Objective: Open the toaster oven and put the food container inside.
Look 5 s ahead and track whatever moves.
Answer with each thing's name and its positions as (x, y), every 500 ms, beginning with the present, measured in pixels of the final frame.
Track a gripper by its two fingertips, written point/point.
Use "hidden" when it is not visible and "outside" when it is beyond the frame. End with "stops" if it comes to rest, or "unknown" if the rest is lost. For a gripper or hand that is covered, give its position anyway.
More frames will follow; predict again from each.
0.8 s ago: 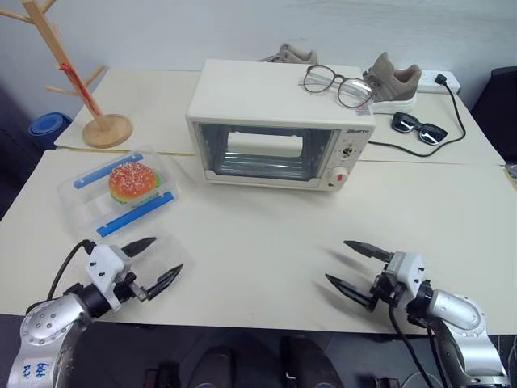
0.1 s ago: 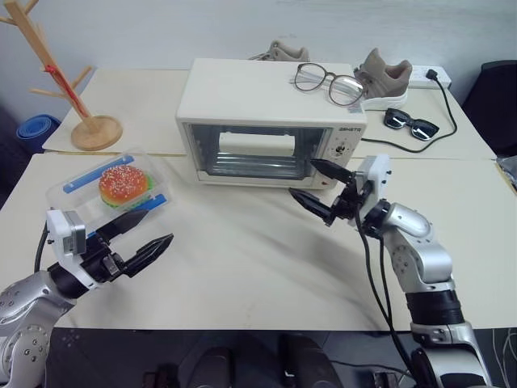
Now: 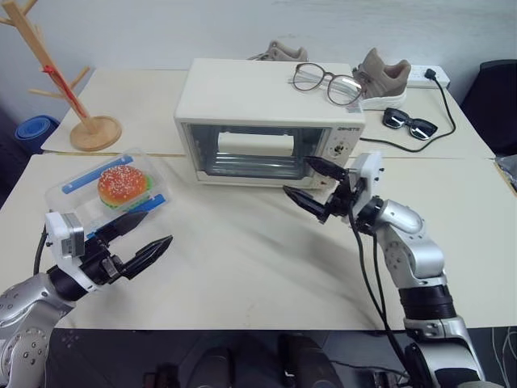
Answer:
clear food container with blue clips and a burger: (109, 196) (109, 196) (109, 196) (113, 196) (111, 197) (116, 194) (116, 199) (107, 210) (163, 208) (250, 194) (251, 195)
glass oven door with white handle: (255, 154) (253, 172) (252, 185) (255, 205) (253, 217) (257, 217) (259, 217) (254, 217) stops
left gripper: (149, 211)/(173, 236) (145, 192)/(162, 206) (167, 172)/(174, 178) (204, 197)/(207, 200) (154, 225)/(170, 232) (63, 233)/(75, 238) (37, 231)/(40, 235) (52, 225)/(54, 228) (116, 209)/(118, 212) (201, 188)/(203, 192) (168, 190)/(179, 197)
right gripper: (305, 158)/(283, 187) (289, 183)/(274, 221) (280, 202)/(272, 245) (324, 223)/(312, 262) (329, 209)/(313, 248) (300, 191)/(287, 236) (294, 193)/(282, 239) (297, 198)/(284, 242) (314, 206)/(298, 247) (334, 213)/(315, 251) (322, 236)/(311, 270)

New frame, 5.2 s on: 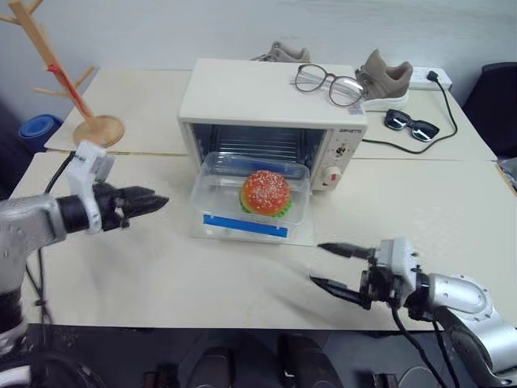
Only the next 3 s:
clear food container with blue clips and a burger: (251, 195) (261, 189) (259, 159) (254, 144) (254, 144) (256, 144) (260, 143)
glass oven door with white handle: (253, 217) (261, 217) (257, 215) (256, 211) (256, 210) (257, 193) (263, 149)
white toaster oven: (272, 124) (284, 125) (276, 123) (269, 119) (269, 119) (270, 119) (275, 118)
left gripper: (155, 191)/(169, 199) (217, 216)/(219, 219) (227, 180)/(229, 184) (221, 179)/(224, 189) (172, 220)/(183, 255) (156, 202)/(171, 237) (134, 198)/(161, 229)
right gripper: (317, 245)/(309, 277) (290, 238)/(290, 241) (290, 195)/(290, 198) (297, 180)/(296, 183) (337, 218)/(337, 221) (308, 211)/(307, 215) (324, 158)/(320, 165)

